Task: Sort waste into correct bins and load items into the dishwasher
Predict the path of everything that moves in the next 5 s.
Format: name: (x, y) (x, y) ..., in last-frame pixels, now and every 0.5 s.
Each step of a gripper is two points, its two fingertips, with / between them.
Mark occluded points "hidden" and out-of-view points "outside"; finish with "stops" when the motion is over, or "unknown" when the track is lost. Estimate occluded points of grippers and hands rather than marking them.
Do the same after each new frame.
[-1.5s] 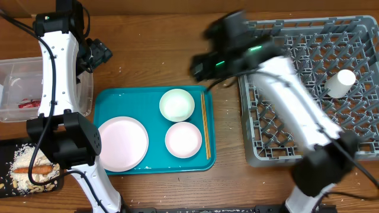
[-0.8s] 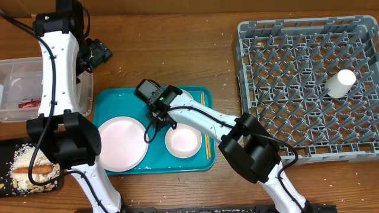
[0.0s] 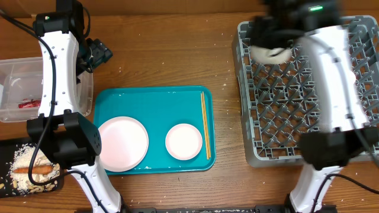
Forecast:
white bowl: (271, 49) (286, 54) (302, 60) (313, 63) (301, 62) (302, 61) (297, 47) (302, 46) (308, 54) (310, 58) (310, 58)
robot's right gripper: (250, 42)/(250, 42) (293, 50)/(293, 51) (298, 55)/(298, 56) (315, 52)/(315, 52) (305, 52)/(305, 52) (306, 49)/(306, 49) (298, 34)/(298, 34) (314, 35)/(314, 37) (337, 29)/(336, 32) (282, 39)/(299, 49) (160, 138)/(180, 131)

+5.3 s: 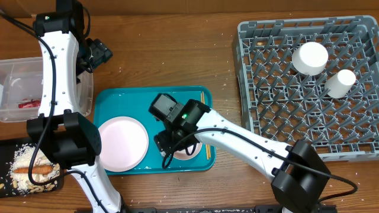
white bowl: (310, 58) (310, 58) (310, 58) (310, 58) (310, 58) (310, 58) (307, 59) (301, 62) (301, 62) (301, 62) (305, 60)
pink bowl: (184, 141) (184, 141) (193, 126) (226, 104) (302, 83) (311, 94) (321, 101) (335, 115) stops
robot's right gripper: (162, 153)/(182, 144) (175, 162)/(189, 154) (179, 158)/(179, 158) (214, 90)/(214, 90) (306, 79)/(306, 79) (310, 87)/(310, 87) (333, 92)/(333, 95) (349, 91)/(358, 110) (224, 87)/(250, 84) (236, 89)/(248, 88) (233, 73)/(239, 74)

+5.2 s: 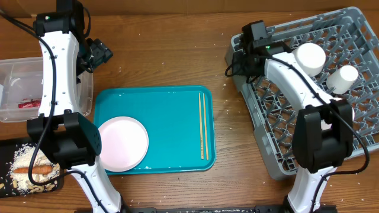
white bowl: (309, 59) (316, 56) stops
pink bowl: (335, 115) (333, 115) (329, 114) hidden (326, 114) stops
wooden chopstick: (201, 126) (201, 126) (201, 126) (201, 126) (201, 126) (200, 126) (196, 127) (216, 95) (262, 64) hidden hidden
robot's right gripper: (238, 67)/(242, 68) (245, 52)/(249, 53) (245, 45)/(249, 47) (236, 25)/(255, 33) (187, 112)/(206, 110) (185, 130)/(202, 128) (191, 128)/(199, 127) (208, 101)/(209, 101) (273, 58)/(274, 58) (253, 69)/(269, 72) (195, 100)/(212, 99)

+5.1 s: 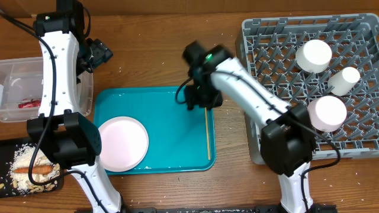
wooden chopstick: (207, 127) (207, 127) (220, 103) (233, 80) (245, 57) (275, 50) hidden hidden hidden hidden hidden
pink plate: (121, 144) (121, 144) (122, 144) (122, 143) (122, 143) (122, 143) (122, 143) (122, 143) (122, 143) (131, 139) (157, 127)
robot's right gripper: (189, 111)/(206, 109) (194, 120)/(210, 119) (198, 122)/(206, 121) (203, 121)/(203, 121) (246, 52)/(246, 52) (270, 45)/(274, 46) (250, 53)/(264, 56) (159, 88)/(186, 83) (137, 131)/(154, 126) (145, 137)/(156, 135) (192, 113)/(200, 112)

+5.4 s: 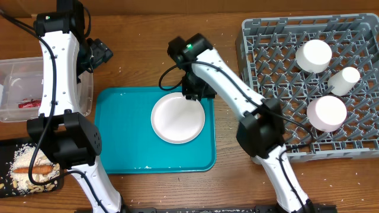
pink plate: (178, 118) (175, 117) (175, 117) (251, 48) (300, 40) (302, 38) (303, 37) (297, 43) (295, 46) stops
robot's right gripper: (197, 99)/(208, 98) (196, 113)/(205, 113) (202, 115)/(202, 115) (311, 47)/(311, 47) (331, 49)/(331, 49) (328, 53)/(328, 53) (329, 49)/(329, 49) (314, 58)/(324, 62) (304, 50)/(339, 68) (296, 113)/(330, 134) (261, 97)/(290, 100)

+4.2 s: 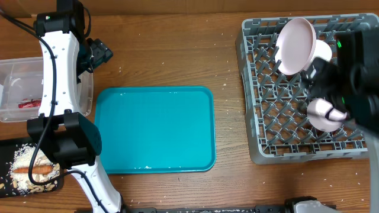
robot's left gripper: (82, 81)/(105, 62) (82, 81)/(105, 62) (82, 81)/(105, 62) (82, 81)/(105, 62) (82, 81)/(105, 62) (82, 82)/(105, 63) (109, 55)/(141, 47) (115, 112)/(145, 114) (104, 126)/(135, 126) (93, 127)/(126, 124) (94, 127)/(127, 124)
robot's right gripper: (310, 74)/(347, 95) (291, 118)/(324, 137) (256, 105)/(284, 99) (264, 122)/(292, 113) (269, 121)/(298, 118) stops

